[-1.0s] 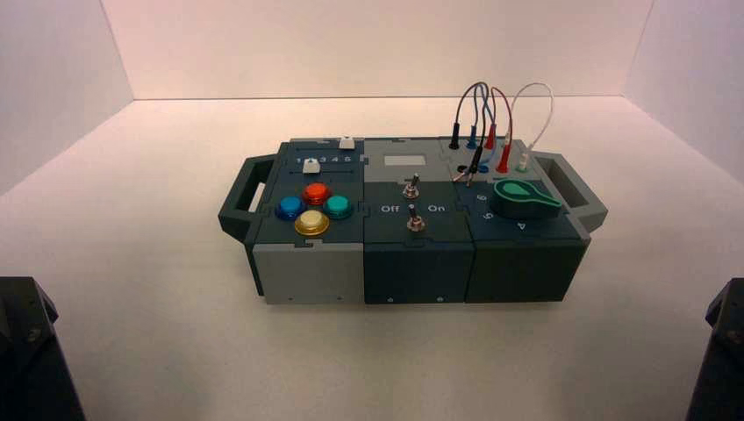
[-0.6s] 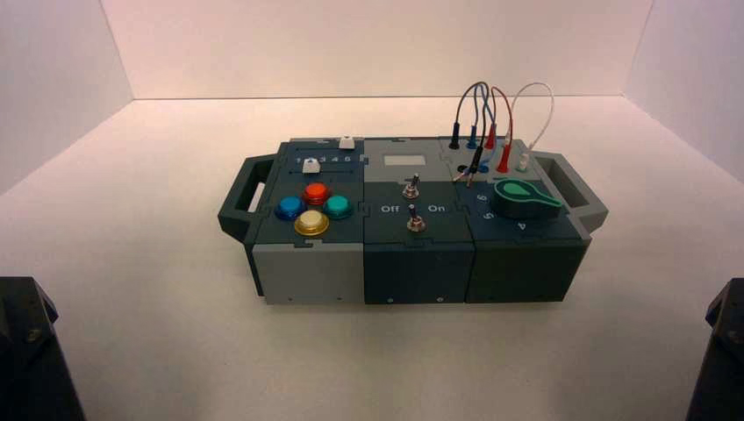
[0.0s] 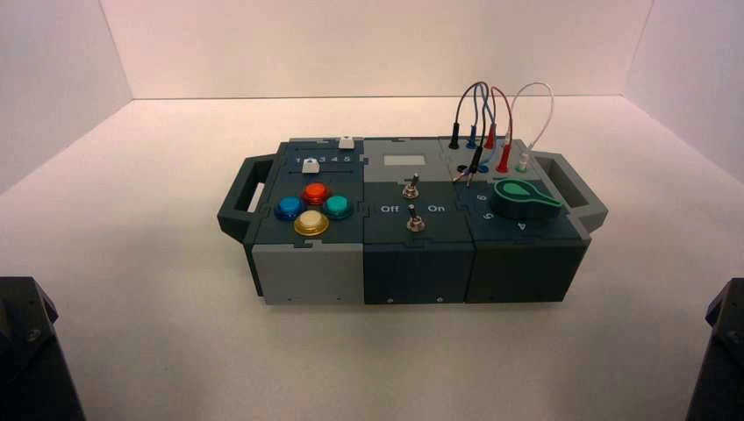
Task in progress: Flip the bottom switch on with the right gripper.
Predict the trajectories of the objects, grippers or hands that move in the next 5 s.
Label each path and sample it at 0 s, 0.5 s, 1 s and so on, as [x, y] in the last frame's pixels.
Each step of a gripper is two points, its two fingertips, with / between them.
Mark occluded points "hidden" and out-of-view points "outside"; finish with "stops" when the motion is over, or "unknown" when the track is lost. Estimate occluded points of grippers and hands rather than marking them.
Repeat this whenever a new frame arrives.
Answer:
robot's left gripper: outside outside [178, 40]/[178, 40] [191, 79]/[191, 79] [230, 141]/[230, 141] [238, 152]/[238, 152] [248, 169]/[248, 169] [259, 186]/[259, 186] [260, 183]/[260, 183] [264, 188]/[265, 188] [265, 189]/[265, 189]
robot's right gripper: outside outside [479, 9]/[479, 9] [458, 57]/[458, 57] [405, 138]/[405, 138] [410, 129]/[410, 129] [413, 158]/[414, 158] [397, 177]/[398, 177] [400, 187]/[400, 187] [403, 208]/[404, 208] [393, 224]/[393, 224]

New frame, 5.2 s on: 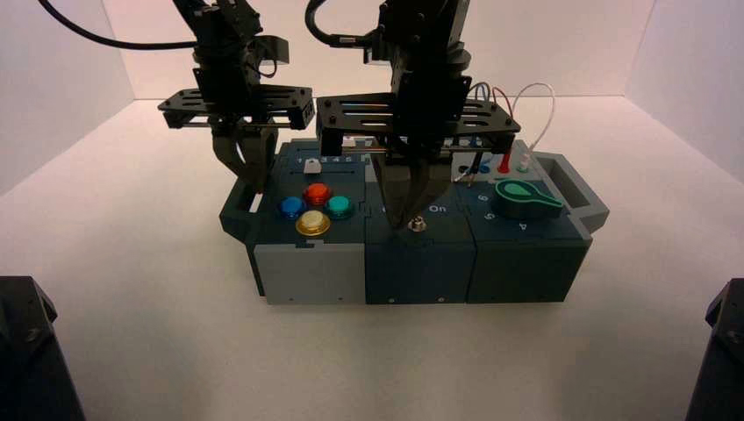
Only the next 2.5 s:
robot's left gripper: [265, 188]/[265, 188] [265, 188]/[265, 188] [265, 188]/[265, 188] [265, 184]/[265, 184] [264, 163]/[265, 163] [267, 116]/[267, 116]
robot's right gripper: [394, 225]/[395, 225] [401, 221]/[401, 221] [416, 219]/[416, 219] [414, 199]/[415, 199] [431, 184]/[432, 184] [441, 180]/[443, 180]

